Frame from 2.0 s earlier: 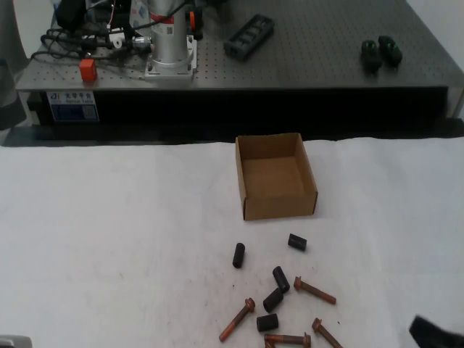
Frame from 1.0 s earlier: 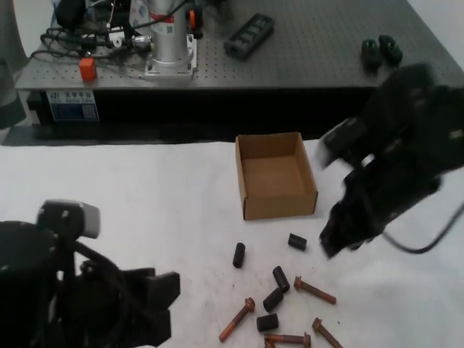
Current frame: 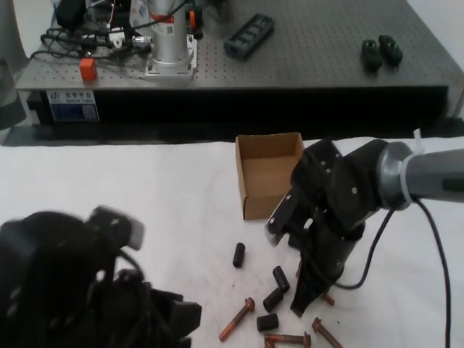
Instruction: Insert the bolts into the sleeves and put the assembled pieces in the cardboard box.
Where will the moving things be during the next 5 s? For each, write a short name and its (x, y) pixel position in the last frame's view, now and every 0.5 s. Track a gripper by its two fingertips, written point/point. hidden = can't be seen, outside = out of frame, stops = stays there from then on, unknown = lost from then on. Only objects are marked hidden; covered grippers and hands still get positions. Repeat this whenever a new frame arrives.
rusty bolt: (315, 289) (368, 273) (386, 284) (386, 278) (330, 192) (288, 155) (280, 165) (275, 182) (260, 190) (272, 185) (285, 181)
black sleeve: (239, 255) (239, 255) (239, 255) (239, 255) (251, 224) (267, 218) (271, 220) (269, 213) (261, 180) (273, 179) (285, 177)
left gripper: (199, 313)/(180, 303) (239, 259)/(220, 251) (243, 249)/(226, 242) (242, 260)/(232, 258) (253, 231)/(244, 226) (273, 233)/(266, 224) (277, 236)/(272, 227) (275, 228)/(270, 219) (269, 184)/(262, 178) (282, 171)/(269, 167) (294, 158)/(276, 157)
right gripper: (313, 294)/(320, 285) (362, 270)/(370, 265) (378, 279)/(386, 273) (377, 272)/(386, 267) (321, 186)/(329, 180) (282, 146)/(290, 140) (273, 157)/(281, 150) (272, 175)/(281, 168) (283, 189)/(293, 180) (316, 196)/(324, 188) (349, 203)/(355, 196)

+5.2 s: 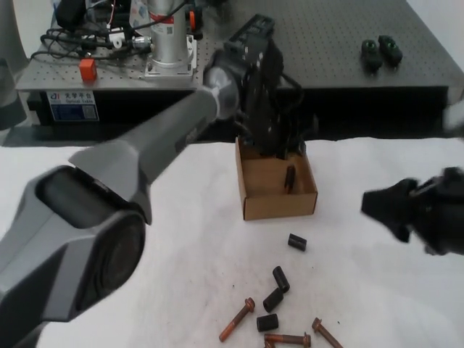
rusty bolt: (238, 319) (238, 319) (238, 319) (238, 319) (236, 317) (252, 272) (287, 195) (303, 173) (303, 163) (306, 161) (319, 157)
black sleeve: (297, 242) (297, 242) (301, 242) (307, 243) (346, 256) (367, 287) (334, 298) (293, 251) (293, 225) (304, 190) (319, 149)
left gripper: (299, 152)/(279, 152) (254, 80)/(223, 72) (239, 187)/(214, 182) (239, 273)/(219, 266) (238, 303)/(226, 297) (256, 274)/(248, 268) (294, 190)/(287, 185) (312, 166)/(305, 162) (313, 156)/(306, 152) (311, 161)/(302, 156) (307, 203)/(289, 191)
right gripper: (362, 206)/(368, 199) (303, 238)/(323, 233) (299, 251)/(311, 244) (305, 252)/(315, 246) (343, 266)/(352, 258) (361, 299)/(370, 291) (327, 311)/(336, 303) (284, 263)/(292, 256) (283, 237)/(291, 230) (292, 200)/(301, 193) (308, 152)/(317, 145)

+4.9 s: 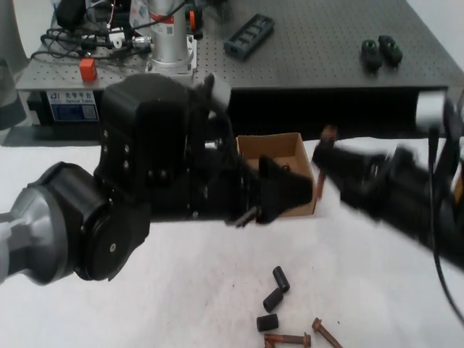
rusty bolt: (324, 163) (297, 133) (279, 182) (249, 185) stops
black sleeve: (325, 154) (297, 128) (278, 178) (249, 181) (246, 181) (246, 181) (246, 181) (246, 181) hidden hidden hidden
rusty bolt: (270, 345) (270, 345) hidden hidden hidden hidden hidden (215, 261) (236, 242) (258, 222) (279, 203)
left gripper: (311, 191)/(294, 181) (291, 247)/(271, 234) (266, 347)/(245, 342) (268, 347)/(246, 347) (263, 347)/(255, 347) (250, 318)/(242, 316) (237, 287)/(228, 284) (224, 257)/(215, 252) (245, 232)/(237, 228) (267, 208)/(259, 203) (288, 183)/(281, 179)
right gripper: (314, 157)/(323, 151) (286, 129)/(295, 124) (275, 183)/(286, 180) (279, 125)/(299, 122) (304, 112)/(323, 104) (296, 171)/(312, 163) (287, 230)/(301, 223) (278, 289)/(290, 283) (275, 283)/(285, 276) (272, 277)/(281, 268) (270, 272)/(276, 261)

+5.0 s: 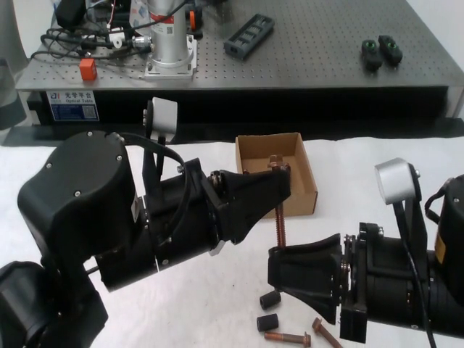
rusty bolt: (279, 203) (279, 198) (280, 193) (299, 172) (308, 158) (285, 175) (272, 179) stops
black sleeve: (278, 274) (281, 263) (285, 246) (301, 194) (308, 155) (284, 171) (270, 176) stops
rusty bolt: (328, 336) (328, 336) (328, 336) (328, 336) (328, 336) (328, 336) (328, 336) (328, 336) (328, 336) hidden (364, 302)
left gripper: (288, 183)/(281, 179) (287, 177)/(279, 173) (287, 173)/(279, 169) (295, 196)/(283, 189) (298, 219)/(285, 212) (286, 245)/(275, 240) (279, 252)/(270, 248) (278, 253)/(270, 248) (278, 253)/(270, 249) (275, 264)/(267, 257) (267, 306)/(255, 288)
right gripper: (270, 272)/(276, 261) (273, 261)/(279, 251) (276, 244)/(284, 234) (291, 190)/(299, 183) (298, 152)/(308, 147) (279, 173)/(290, 170) (274, 140)/(293, 137) (296, 214)/(315, 208) (317, 334)/(332, 326) (330, 333)/(341, 327) (356, 296)/(365, 290)

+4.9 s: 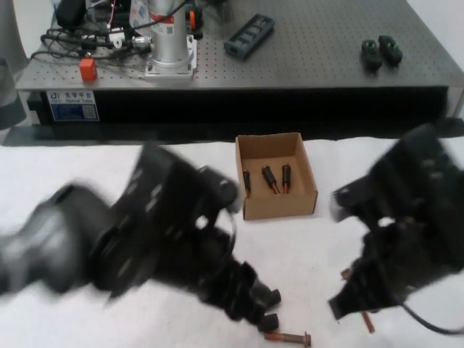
rusty bolt: (359, 300) (382, 309) (387, 302) (379, 286) (329, 184) (315, 178) (312, 194) hidden hidden (262, 185) (255, 187)
black sleeve: (270, 299) (270, 299) hidden hidden (292, 238) (302, 227) (304, 233) hidden hidden (262, 182) (255, 187)
left gripper: (265, 305)/(254, 286) (273, 309)/(258, 295) (275, 300)/(262, 290) (274, 282)/(265, 275) (299, 258)/(290, 249) (309, 249)/(300, 240) (308, 243)/(299, 235) (288, 184)/(279, 179) (272, 146)/(262, 143) (271, 172)/(257, 168) (277, 165)/(256, 154)
right gripper: (352, 295)/(361, 289) (372, 302)/(381, 295) (376, 295)/(385, 288) (368, 279)/(378, 273) (322, 174)/(330, 167) (308, 165)/(317, 158) (311, 188)/(319, 180) (345, 206)/(352, 197) (373, 229)/(378, 220) (372, 269)/(377, 260) (380, 295)/(385, 286)

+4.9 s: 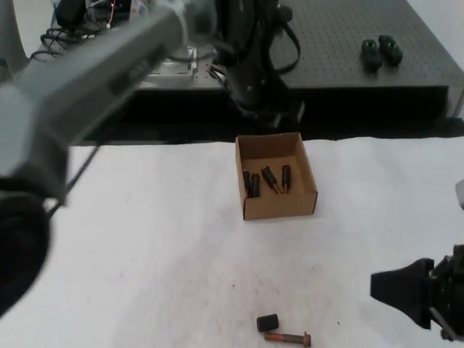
rusty bolt: (288, 339) (288, 339) (288, 339) (288, 339) (278, 315) (229, 204) (192, 206) (184, 212) stops
black sleeve: (268, 323) (268, 323) (268, 323) (268, 323) (267, 317) (266, 297) hidden hidden hidden hidden hidden
left gripper: (273, 123)/(249, 115) (293, 335)/(287, 313) (291, 341)/(287, 324) (290, 346)/(287, 333) (281, 319)/(277, 310) (237, 203)/(228, 196) (202, 198)/(191, 192) (194, 203)/(183, 197) (194, 204)/(183, 199) stops
right gripper: (371, 289)/(376, 280) (413, 318)/(418, 308) (414, 318)/(419, 308) (414, 317)/(419, 308) (406, 311)/(412, 300) (363, 288)/(369, 277) (286, 302)/(291, 284) (268, 306)/(273, 288) (265, 304)/(269, 289) stops

